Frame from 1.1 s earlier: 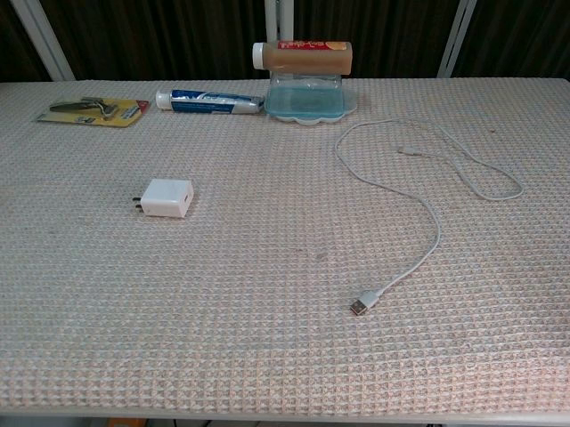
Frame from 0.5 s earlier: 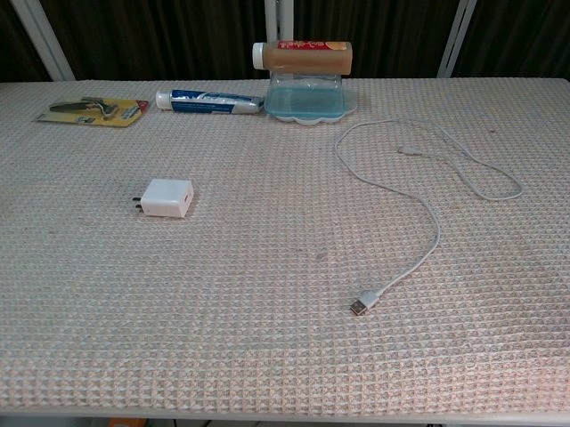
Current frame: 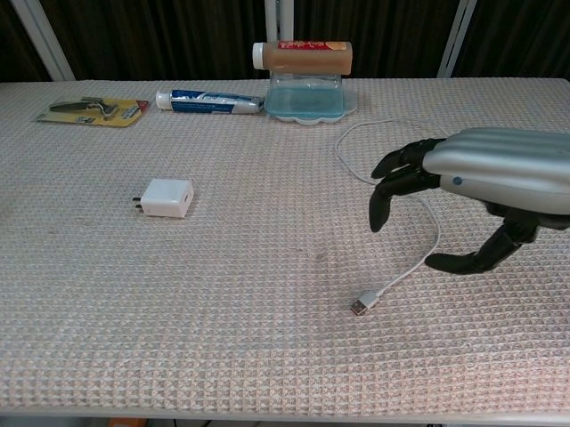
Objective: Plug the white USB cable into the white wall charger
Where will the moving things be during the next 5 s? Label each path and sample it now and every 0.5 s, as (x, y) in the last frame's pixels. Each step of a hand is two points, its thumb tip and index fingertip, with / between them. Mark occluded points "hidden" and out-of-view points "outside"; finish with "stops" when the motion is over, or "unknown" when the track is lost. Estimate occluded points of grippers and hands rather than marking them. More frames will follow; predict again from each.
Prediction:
white USB cable: (420, 196) (420, 196) (420, 196) (420, 196) (420, 196) (419, 191) (424, 170) (439, 145) (446, 144) stops
left robot hand: outside outside outside outside outside outside outside (82, 201)/(120, 141) (146, 217)/(180, 172) (152, 218)/(177, 181) (158, 210)/(171, 177)
right robot hand: (427, 261)/(375, 230) (385, 296)/(351, 276) (381, 310)/(354, 291) (381, 307)/(361, 294) (377, 302)/(363, 294) (377, 288)/(363, 280) (405, 210)/(392, 198) (467, 114)/(455, 99) (494, 105)/(482, 91) (503, 105)/(493, 91) (507, 108)/(496, 94)

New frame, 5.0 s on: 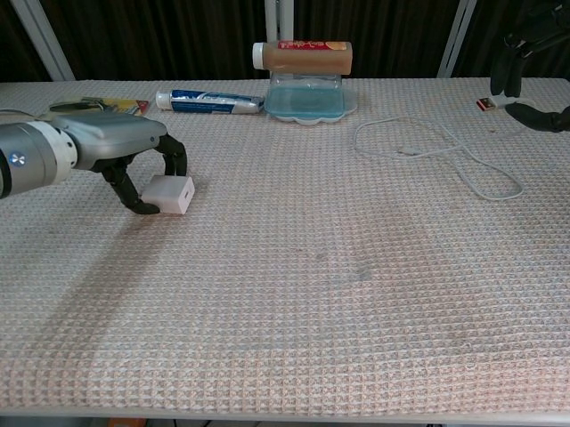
white wall charger: (167, 194) (171, 160) (173, 115) (187, 101) (201, 95) (207, 93) (209, 93) (214, 99) (215, 102) (216, 103) (196, 141)
white USB cable: (449, 145) (432, 146) (407, 147) (391, 141) (387, 141) (387, 141) (387, 141) (387, 142) (387, 143) (387, 144) (380, 151)
left robot hand: (158, 210)/(171, 177) (164, 178)/(167, 142) (169, 133)/(167, 95) (186, 120)/(178, 83) (202, 113)/(190, 77) (208, 112)/(197, 75) (210, 113)/(199, 75) (214, 118)/(204, 80) (215, 121)/(207, 82) (217, 122)/(207, 84) (194, 159)/(188, 124)
right robot hand: (507, 108)/(496, 94) (425, 112)/(415, 99) (309, 116)/(302, 104) (266, 97)/(263, 85) (255, 95)/(254, 83) (253, 96)/(252, 83) (251, 99)/(249, 87) (249, 102)/(247, 91) (246, 108)/(244, 95) (243, 123)/(241, 92) (326, 123)/(330, 69)

